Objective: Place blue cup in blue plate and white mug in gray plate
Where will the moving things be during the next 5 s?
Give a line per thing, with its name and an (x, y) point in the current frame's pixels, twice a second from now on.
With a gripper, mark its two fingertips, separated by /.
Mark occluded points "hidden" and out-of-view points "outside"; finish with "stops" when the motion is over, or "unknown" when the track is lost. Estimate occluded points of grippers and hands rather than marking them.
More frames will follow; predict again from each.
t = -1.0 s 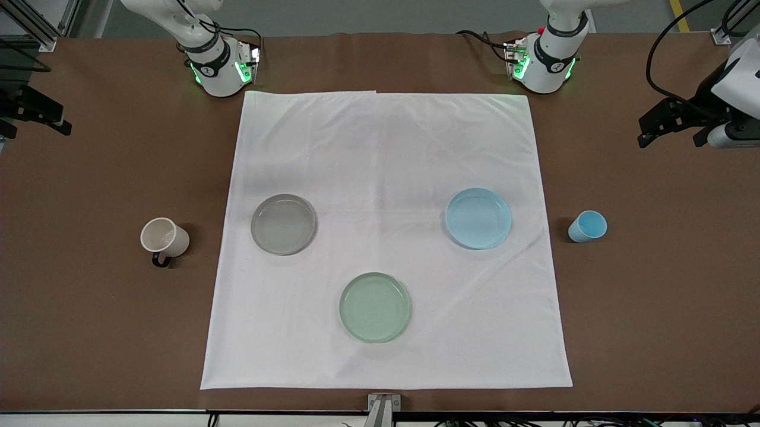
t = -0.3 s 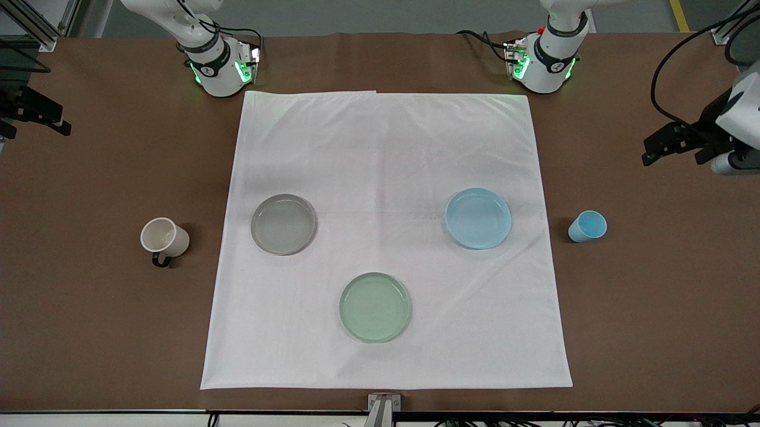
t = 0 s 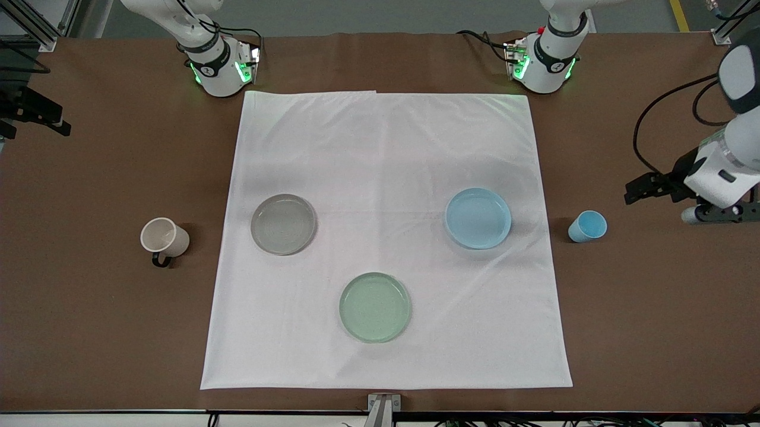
white mug with black handle: (165, 240) (165, 240) (165, 240) (165, 240) (165, 240) (166, 240) (191, 236) (247, 227) (268, 221) (278, 218) (278, 218)
blue cup: (587, 227) (587, 227) (587, 227) (587, 227) (587, 227) (582, 227) (554, 220) (501, 205) (481, 206) (475, 210) (475, 210)
robot's left gripper: (627, 201)/(670, 199) (593, 238)/(627, 236) (591, 233)/(618, 232) (585, 226)/(609, 225) (585, 225)/(606, 224) (591, 224)/(594, 224) (578, 225)/(579, 225) (512, 207)/(513, 207) (484, 205)/(485, 205) (480, 209)/(491, 207) (506, 220)/(539, 211)
robot's right gripper: (18, 135)/(68, 132) (34, 195)/(79, 195) (98, 250)/(133, 251) (135, 258)/(163, 261) (145, 258)/(167, 260) (155, 258)/(165, 259) (173, 256)/(179, 257) (241, 247)/(248, 248) (261, 241)/(268, 242) (269, 235)/(279, 237) (229, 243)/(262, 247)

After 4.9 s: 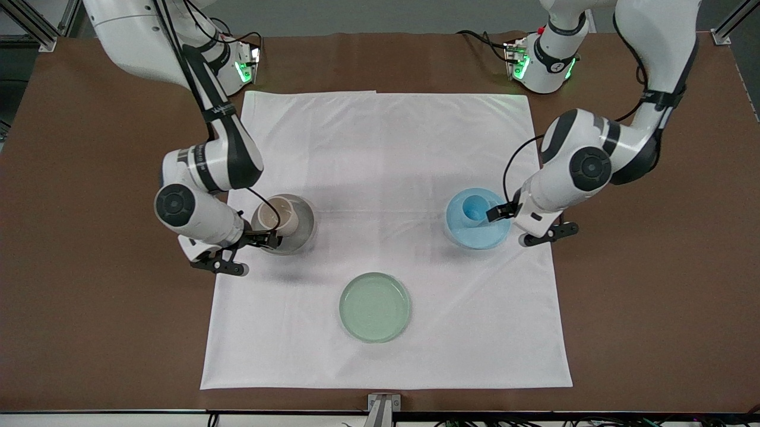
robot's left gripper: (492, 217)/(522, 209) (572, 221)/(612, 212) (639, 218)/(688, 213) (644, 174)/(698, 168) (629, 130)/(680, 125) (624, 122)/(674, 117) (627, 130)/(676, 126) (627, 137)/(677, 133) (625, 147)/(675, 143) stops
robot's right gripper: (245, 240)/(272, 245) (142, 244)/(179, 247) (71, 230)/(113, 235) (63, 222)/(105, 227) (59, 216)/(101, 220) (53, 190)/(95, 195) (39, 157)/(84, 160) (25, 134)/(72, 137) (22, 129)/(73, 130) stops

